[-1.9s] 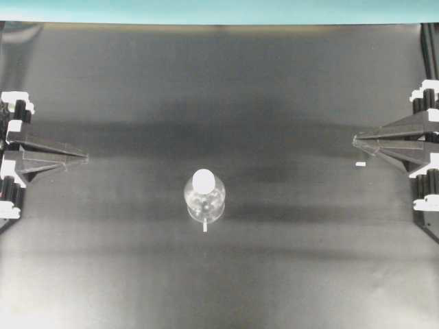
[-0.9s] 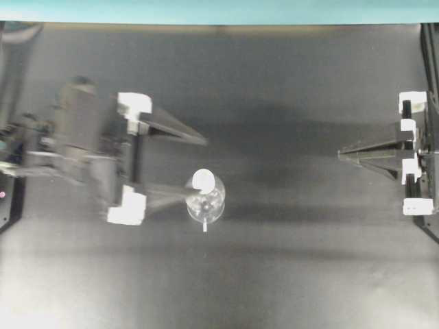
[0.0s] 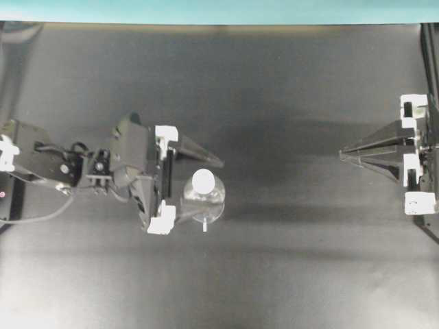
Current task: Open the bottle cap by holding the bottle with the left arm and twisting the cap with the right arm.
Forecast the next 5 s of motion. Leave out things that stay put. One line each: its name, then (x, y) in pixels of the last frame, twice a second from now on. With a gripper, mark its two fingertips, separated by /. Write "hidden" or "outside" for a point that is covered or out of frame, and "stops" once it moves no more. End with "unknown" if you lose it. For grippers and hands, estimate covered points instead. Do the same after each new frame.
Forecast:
clear plastic bottle: (204, 198) (203, 201) (205, 198) (202, 199) (201, 199) (202, 204) (203, 206) (204, 208) (205, 208) (205, 210) (205, 213)
white bottle cap: (204, 181) (199, 193) (205, 184) (200, 183) (199, 184) (200, 190) hidden hidden hidden hidden hidden
robot's left gripper: (229, 150)/(227, 200) (234, 170)/(231, 218) (234, 183)/(232, 227) (227, 189)/(226, 231) (227, 193)/(226, 231) (229, 197)/(226, 236) (232, 197)/(229, 236) (233, 197)/(230, 236) (233, 198)/(230, 237) (233, 199)/(230, 239) (231, 203)/(228, 242)
robot's right gripper: (347, 159)/(347, 153) (344, 160)/(344, 154) (343, 160)/(344, 154) (343, 160)/(344, 154) (343, 160)/(344, 154) (345, 181)/(346, 175) (284, 206)/(295, 157) (208, 209)/(222, 160) (191, 197)/(220, 159) (195, 212)/(223, 179) (197, 212)/(213, 192)

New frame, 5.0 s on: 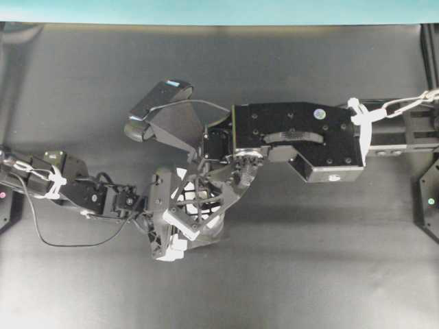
robot's right gripper: (197, 212)/(213, 192) (205, 215)/(213, 190) (225, 211)/(216, 186) (223, 211)/(207, 190) (218, 213)/(204, 189) (214, 220)/(193, 173) (182, 212)/(214, 170) (194, 229)/(231, 195) (195, 220)/(229, 191) (202, 205)/(222, 188) (205, 207)/(220, 186)

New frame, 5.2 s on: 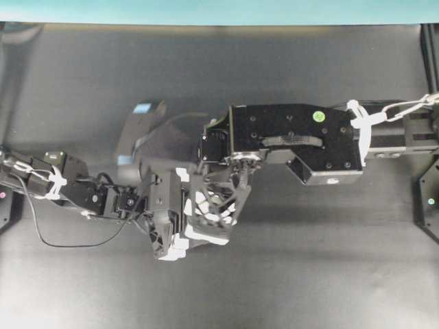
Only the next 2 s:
robot's right gripper: (208, 209)/(216, 184) (216, 212)/(209, 187) (220, 210)/(204, 189) (226, 208)/(204, 191) (224, 211)/(203, 194)

